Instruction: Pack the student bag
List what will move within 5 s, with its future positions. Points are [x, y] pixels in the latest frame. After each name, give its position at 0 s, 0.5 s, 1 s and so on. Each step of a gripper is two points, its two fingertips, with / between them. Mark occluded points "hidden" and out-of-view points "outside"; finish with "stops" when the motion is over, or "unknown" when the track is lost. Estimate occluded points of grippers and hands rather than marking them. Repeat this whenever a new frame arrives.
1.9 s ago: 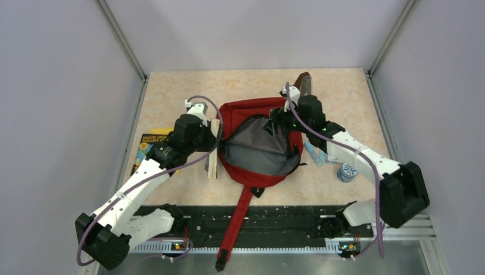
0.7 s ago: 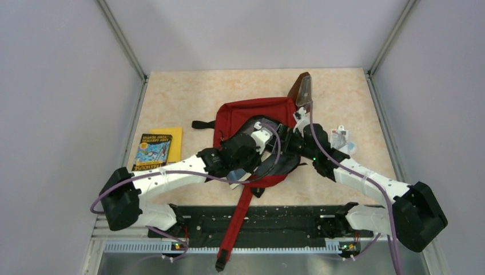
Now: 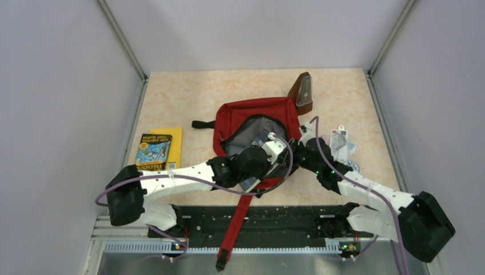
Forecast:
red backpack: [257, 142] [258, 142] [257, 141] [257, 141] [258, 143] [258, 144] [257, 141] [255, 136] [254, 133] stops
dark blue book: [261, 161] [276, 141] [283, 145] [283, 158] [276, 168] [271, 167] [273, 146] [266, 136] [261, 134] [260, 132] [256, 126]
robot's left gripper: [268, 163]/[272, 167] [243, 129]/[261, 139] [237, 109]/[252, 115] [249, 120]/[259, 124] [256, 124]/[256, 124] [252, 115]/[252, 115] [252, 111]/[252, 111] [253, 109]/[253, 109] [253, 108]/[253, 108] [250, 109]/[250, 109] [250, 114]/[250, 114]
robot's right gripper: [270, 156]/[271, 156] [290, 139]/[292, 139] [299, 144]/[301, 145] [295, 155]/[297, 156] [289, 164]/[290, 165] [285, 164]/[285, 165] [289, 147]/[289, 148] [281, 137]/[281, 138] [271, 137]/[272, 138] [273, 140]/[273, 142] [266, 123]/[266, 125]

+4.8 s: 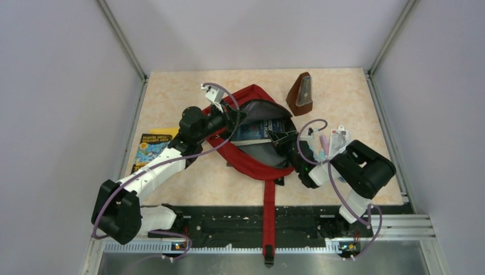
robot's left gripper: [249, 113]/[249, 113] [248, 114]/[248, 114] [239, 114]/[239, 114] [216, 118]/[216, 118] [197, 123]/[213, 118] [155, 147]/[168, 133] [142, 175]/[144, 157] [143, 182]/[142, 164] [141, 179]/[138, 162] [141, 171]/[140, 168] [131, 159]/[131, 159]
robot's right gripper: [269, 131]/[269, 132] [261, 119]/[264, 123] [264, 124]/[275, 132] [274, 126]/[291, 131] [284, 133]/[304, 133] [284, 135]/[304, 133] [280, 138]/[299, 136] [277, 139]/[295, 136] stops

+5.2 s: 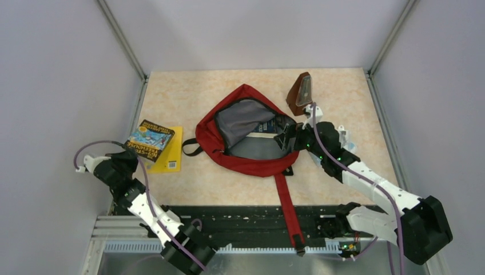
colourful Treehouse book: [149, 141] [185, 131] [236, 146] [256, 159] [267, 156] [288, 143] [293, 142] [286, 145] [271, 141] [256, 127] [250, 126]
robot's left gripper: [132, 149]/[132, 149] [169, 113]/[169, 113] [224, 127]/[224, 128] [244, 137]/[244, 138] [239, 118]/[250, 126] [224, 111]/[242, 113] [238, 121]/[238, 121] [242, 108]/[242, 108] stops
robot's right gripper: [275, 136]/[293, 133] [263, 140]/[274, 127] [260, 135]/[267, 118] [256, 154]/[256, 141] [264, 142]/[265, 141] [292, 133]/[293, 133] [297, 138]/[299, 139] [298, 134]/[299, 135] [278, 133]/[279, 134] [262, 118]/[263, 120] [254, 113]/[260, 120]

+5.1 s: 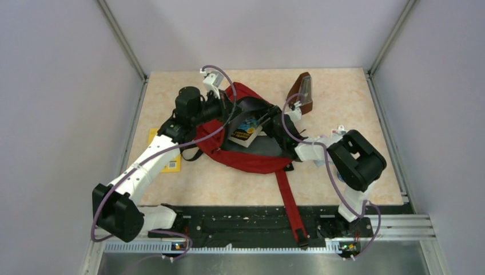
yellow book: [164, 150] [164, 150] [164, 150] [164, 150] [164, 150] [164, 150] [166, 149] [175, 144] stops
robot's left gripper: [244, 109]/[244, 109] [243, 109]/[243, 109] [238, 109]/[238, 109] [195, 112]/[214, 107] [142, 144]/[156, 129] [143, 162]/[155, 146] [146, 163]/[157, 148] [168, 163]/[180, 149] [156, 164]/[167, 148] [156, 165]/[166, 150] [161, 160]/[168, 150]
robot's right gripper: [256, 114]/[263, 121] [263, 122]/[264, 123] [260, 122]/[263, 124] [281, 118]/[295, 122] [268, 115]/[284, 111] [205, 137]/[217, 127] [190, 143]/[200, 135] [193, 145]/[205, 136] [178, 138]/[189, 126] [178, 151]/[189, 138] [180, 150]/[191, 138]

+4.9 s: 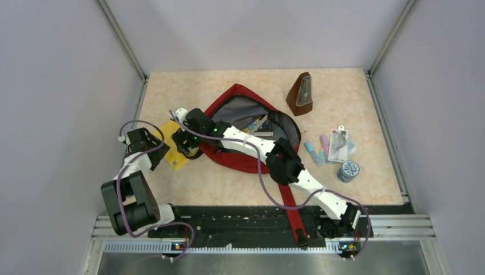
red backpack: [249, 131] [252, 129] [252, 129] [257, 131] stops
yellow book: [174, 144] [176, 144] [177, 143] [181, 151] [184, 158] [184, 157] [184, 155] [185, 156] [186, 163] stops
robot's left gripper: [159, 162]/[167, 150] [165, 158]/[171, 150] [168, 156]/[173, 150] [168, 161]/[173, 155] [162, 165]/[172, 153] [166, 169]/[175, 158] [169, 166]/[173, 161] [178, 153]/[181, 150] [172, 155]/[180, 146] [160, 168]/[170, 155] [159, 173]/[169, 159]
robot's right gripper: [179, 151]/[189, 138] [184, 145]/[197, 135] [183, 148]/[194, 139] [194, 160]/[202, 154] [192, 165]/[203, 158] [187, 156]/[200, 151] [190, 149]/[197, 147] [184, 144]/[187, 143] [192, 159]/[200, 156] stops

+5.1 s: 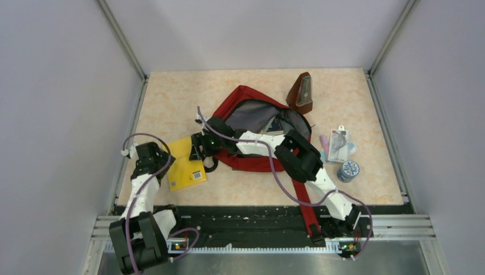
yellow book: [186, 164] [182, 164] [179, 162] [180, 165] [180, 166] [180, 166] [183, 163] [187, 159] [190, 157] [198, 150] [221, 134]
robot's left gripper: [161, 174]/[170, 160] [164, 172]/[172, 161] [164, 172]/[171, 161] [171, 165]/[178, 154] [152, 170]/[163, 154] [158, 174]/[167, 159] [164, 166]/[170, 157] [167, 165]/[171, 158] [177, 165]/[180, 158] [165, 151]/[176, 138] [187, 130]/[202, 123]
robot's right gripper: [190, 160]/[200, 156] [187, 159]/[195, 157] [190, 151]/[190, 151] [187, 163]/[187, 163] [194, 163]/[198, 162] [195, 165]/[200, 163] [193, 166]/[199, 164] [194, 158]/[200, 158] [194, 158]/[196, 158] [201, 152]/[202, 152] [241, 133]/[242, 133]

